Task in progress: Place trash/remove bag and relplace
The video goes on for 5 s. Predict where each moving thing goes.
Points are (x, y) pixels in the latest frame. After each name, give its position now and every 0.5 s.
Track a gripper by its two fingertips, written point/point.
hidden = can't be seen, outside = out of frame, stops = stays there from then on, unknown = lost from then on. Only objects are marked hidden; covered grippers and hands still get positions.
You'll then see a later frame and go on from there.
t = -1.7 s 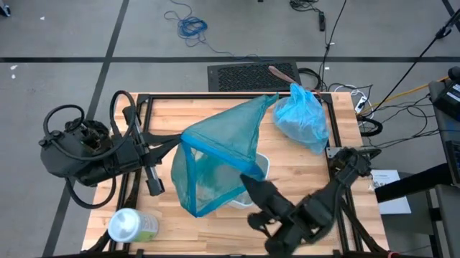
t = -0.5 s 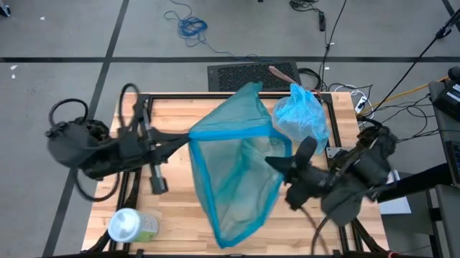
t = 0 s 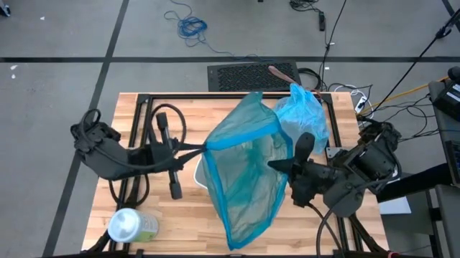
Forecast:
teal trash bag with blue rim: (247, 169) (248, 169) (248, 170) (248, 171) (247, 173) (246, 177) (249, 182) (255, 189) (259, 197) (257, 190) (252, 182)
robot's left gripper: (210, 146)/(210, 146) (207, 141)/(209, 153) (196, 136)/(198, 149) (180, 106)/(186, 117) (205, 72)/(205, 72) (246, 79)/(246, 79) (228, 123)/(228, 123) (218, 165)/(218, 165) (223, 173)/(223, 173) (223, 173)/(223, 173) (210, 154)/(210, 154)
robot's right gripper: (269, 162)/(269, 162) (269, 164)/(269, 164) (269, 164)/(269, 164) (269, 167)/(269, 167) (265, 171)/(265, 171) (263, 179)/(263, 179) (266, 183)/(266, 183) (268, 181)/(268, 181) (273, 176)/(273, 176) (268, 172)/(268, 172) (256, 148)/(256, 148)

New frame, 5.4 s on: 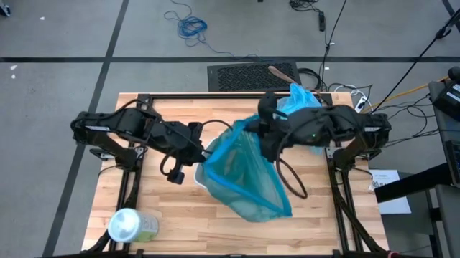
teal trash bag with blue rim: (243, 174) (240, 173) (233, 161) (233, 162) (233, 163) (234, 161) (238, 157) stops
robot's left gripper: (206, 162)/(206, 162) (202, 165)/(202, 165) (196, 162)/(196, 162) (195, 168)/(195, 168) (197, 166)/(197, 166) (202, 150)/(202, 150) (225, 169)/(224, 172) (237, 163)/(237, 163) (223, 166)/(222, 171) (214, 166)/(213, 174) (217, 131)/(216, 139)
robot's right gripper: (240, 127)/(240, 127) (234, 125)/(234, 125) (224, 114)/(224, 114) (226, 124)/(226, 124) (229, 132)/(229, 132) (230, 129)/(230, 129) (228, 116)/(228, 116) (232, 115)/(232, 115) (232, 115)/(232, 115) (234, 116)/(234, 116) (234, 119)/(234, 119)

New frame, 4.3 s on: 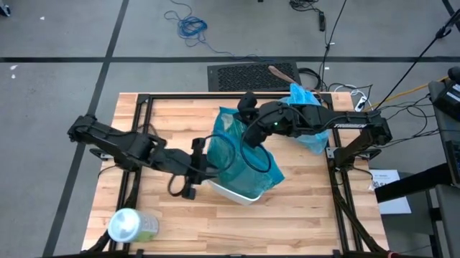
teal trash bag with blue rim: (241, 157) (241, 158) (241, 159) (241, 159) (240, 158) (239, 158) (236, 161) (233, 165) (229, 170) (226, 170) (223, 170)
white plastic bin: (237, 170) (237, 170) (237, 170) (237, 170) (238, 169) (238, 169) (233, 176) stops
robot's left gripper: (218, 169)/(217, 176) (214, 141)/(213, 149) (220, 126)/(219, 133) (228, 133)/(226, 140) (217, 163)/(217, 163) (209, 180)/(209, 180) (204, 185)/(204, 185) (198, 194)/(198, 194) (189, 199)/(189, 199) (190, 191)/(190, 191) (191, 191)/(191, 191)
robot's right gripper: (234, 115)/(234, 115) (234, 116)/(234, 116) (234, 120)/(234, 120) (234, 123)/(234, 123) (233, 117)/(233, 117) (228, 111)/(228, 111) (228, 111)/(228, 111) (227, 115)/(227, 115) (222, 120)/(222, 120) (221, 118)/(221, 118) (225, 123)/(225, 123)

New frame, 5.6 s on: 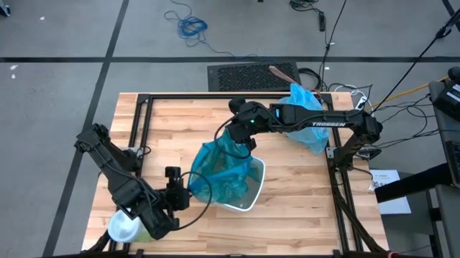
robot's left gripper: (192, 191)/(192, 194) (192, 191)/(192, 199) (186, 190)/(185, 198) (183, 189)/(183, 197) (188, 156)/(189, 163) (206, 197)/(206, 197) (217, 215)/(217, 215) (204, 209)/(204, 209) (197, 185)/(197, 185) (191, 191)/(191, 191) (191, 190)/(191, 190)
robot's right gripper: (226, 126)/(226, 126) (227, 123)/(227, 123) (230, 126)/(230, 126) (232, 128)/(232, 127) (232, 129)/(232, 126) (232, 127)/(232, 127) (232, 126)/(232, 126) (232, 124)/(232, 124) (232, 124)/(232, 124) (232, 124)/(232, 124) (232, 119)/(232, 119)

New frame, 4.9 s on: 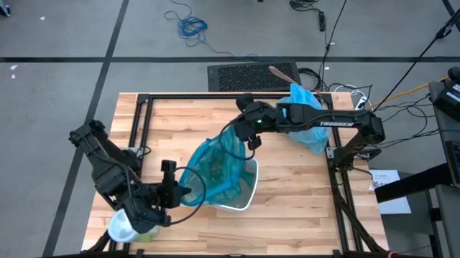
teal trash bag with blue rim: (215, 170) (215, 168) (216, 168) (217, 168) (218, 169) (221, 172) (222, 173) (222, 173) (224, 175) (226, 177) (227, 177)
robot's left gripper: (190, 191)/(190, 191) (192, 189)/(192, 189) (191, 189)/(191, 189) (192, 187)/(192, 187) (197, 177)/(197, 177) (203, 175)/(203, 175) (217, 200)/(217, 200) (231, 195)/(231, 195) (235, 175)/(235, 175) (227, 176)/(227, 176) (222, 191)/(222, 191)
robot's right gripper: (232, 122)/(232, 122) (234, 122)/(234, 115) (241, 131)/(239, 116) (246, 155)/(242, 138) (239, 170)/(238, 167) (246, 184)/(246, 184) (246, 184)/(246, 184) (247, 185)/(247, 185) (256, 204)/(256, 204) (251, 210)/(251, 210) (249, 205)/(249, 205)

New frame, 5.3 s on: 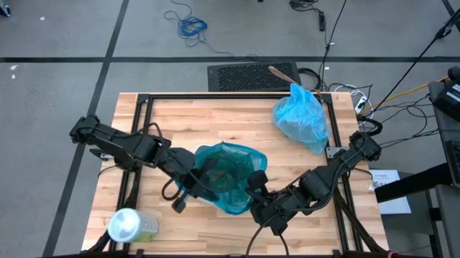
robot's left gripper: (217, 198)/(217, 198) (207, 214)/(207, 214) (213, 206)/(213, 206) (214, 203)/(214, 203) (214, 201)/(214, 201) (213, 200)/(213, 200) (211, 202)/(211, 202) (210, 204)/(210, 204) (201, 202)/(201, 202) (194, 163)/(194, 163) (194, 166)/(194, 166)
robot's right gripper: (249, 205)/(249, 205) (248, 202)/(248, 202) (249, 200)/(249, 200) (250, 203)/(248, 197) (268, 194)/(267, 181) (269, 156)/(269, 155) (266, 154)/(266, 154) (267, 159)/(267, 159) (274, 154)/(274, 154) (249, 134)/(249, 134) (223, 121)/(223, 121)

